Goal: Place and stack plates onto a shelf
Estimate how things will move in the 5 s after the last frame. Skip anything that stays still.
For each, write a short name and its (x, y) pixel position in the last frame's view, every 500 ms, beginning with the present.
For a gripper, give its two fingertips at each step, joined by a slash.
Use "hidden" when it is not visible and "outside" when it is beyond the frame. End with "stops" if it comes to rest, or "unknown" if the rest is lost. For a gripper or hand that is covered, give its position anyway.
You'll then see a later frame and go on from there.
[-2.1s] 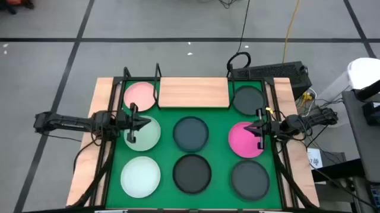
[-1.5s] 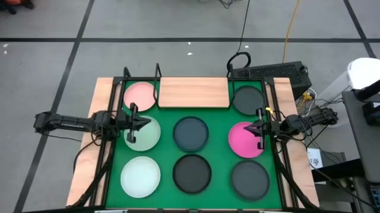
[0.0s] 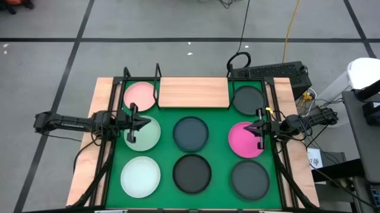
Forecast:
robot's right gripper: (244, 129)/(244, 129) (244, 129)/(244, 129) (244, 129)/(244, 129) (244, 129)/(244, 129) (244, 129)/(244, 129) (244, 129)/(244, 129) (247, 126)/(247, 126) (238, 125)/(238, 125) (231, 124)/(231, 124) (235, 132)/(235, 128) (230, 141)/(230, 137)

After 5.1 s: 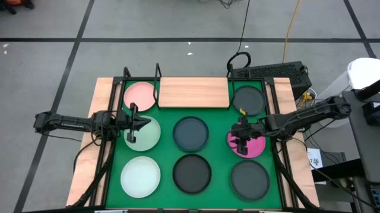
hot pink plate: (246, 140) (246, 140) (243, 136) (239, 132) (226, 126) (205, 104) (187, 84) (180, 83) (180, 87) stops
robot's right gripper: (230, 142)/(230, 138) (228, 152)/(228, 146) (230, 152)/(231, 146) (232, 150)/(233, 146) (229, 146)/(229, 146) (207, 122)/(207, 122) (188, 98)/(188, 98) (183, 100)/(183, 100) (179, 102)/(179, 100) (183, 110)/(183, 106) (206, 121)/(207, 117)

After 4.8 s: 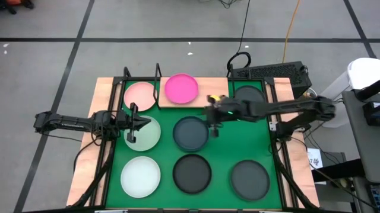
mint green plate: (142, 133) (142, 133) (142, 133) (142, 133) (142, 133) (142, 133) (157, 125) (173, 98) (182, 82) (182, 84) (182, 86)
robot's left gripper: (150, 121)/(150, 122) (148, 116)/(148, 117) (152, 127)/(152, 127) (152, 145)/(152, 146) (152, 142)/(154, 148) (150, 145)/(152, 149) (153, 143)/(153, 144) (177, 110)/(177, 110) (179, 94)/(179, 94) (182, 97)/(181, 101) (185, 98)/(186, 103)
robot's right gripper: (197, 120)/(196, 116) (218, 117)/(219, 112) (218, 114)/(219, 110) stops

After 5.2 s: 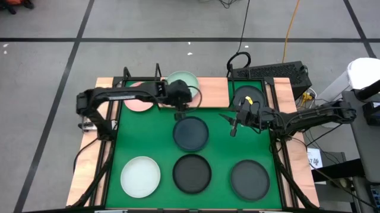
dark gray plate: (249, 100) (249, 100) (249, 100) (249, 100) (249, 100) (245, 91) (235, 70) (208, 67) (188, 74) (182, 83) (182, 87)
robot's left gripper: (188, 100)/(189, 106) (174, 102)/(175, 108) (164, 107)/(165, 113) (165, 110)/(166, 116) (165, 110)/(166, 117) (165, 110)/(166, 116) (165, 110)/(166, 116) (160, 102)/(162, 108) (148, 98)/(150, 104) (152, 102)/(154, 108) (151, 101)/(154, 106)
robot's right gripper: (219, 112)/(220, 109) (224, 112)/(225, 109) (235, 117)/(237, 113) (238, 114)/(240, 111) (240, 114)/(242, 111) (239, 107)/(239, 107) (232, 79)/(232, 79) (198, 78)/(198, 78) (182, 87)/(182, 87) (177, 96)/(178, 95) (182, 99)/(183, 96)

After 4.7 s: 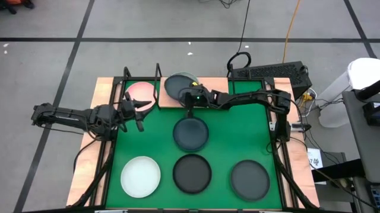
dark blue plate: (191, 134) (191, 134) (191, 134) (191, 134) (191, 134) (191, 134) (190, 131) (190, 107) (187, 85) (184, 79) (185, 84)
robot's left gripper: (152, 102)/(154, 107) (153, 102)/(156, 107) (165, 126)/(165, 132) (171, 145)/(170, 151) (178, 144)/(177, 150) (179, 143)/(177, 148) (180, 141)/(179, 144) (183, 127)/(183, 128) (181, 98)/(181, 99) (179, 95)/(179, 95) (180, 94)/(179, 96)
robot's right gripper: (179, 99)/(179, 98) (180, 99)/(182, 93) (200, 106)/(202, 99) (217, 109)/(220, 102) stops

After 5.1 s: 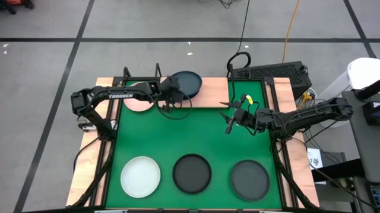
dark gray plate: (250, 180) (250, 180) (250, 180) (250, 180) (250, 180) (250, 180) (250, 180) (245, 167) (232, 135) (219, 102) (211, 83)
robot's left gripper: (179, 92)/(179, 96) (179, 88)/(179, 96) (163, 96)/(164, 105) (162, 106)/(164, 114) stops
robot's right gripper: (216, 109)/(219, 102) (216, 109)/(219, 103) (216, 122)/(218, 115) (228, 141)/(228, 135) (237, 158)/(237, 153) (238, 166)/(237, 161) (239, 165)/(239, 160) (240, 163)/(240, 162) (230, 153)/(230, 152) (213, 84)/(213, 84) (220, 73)/(220, 73)

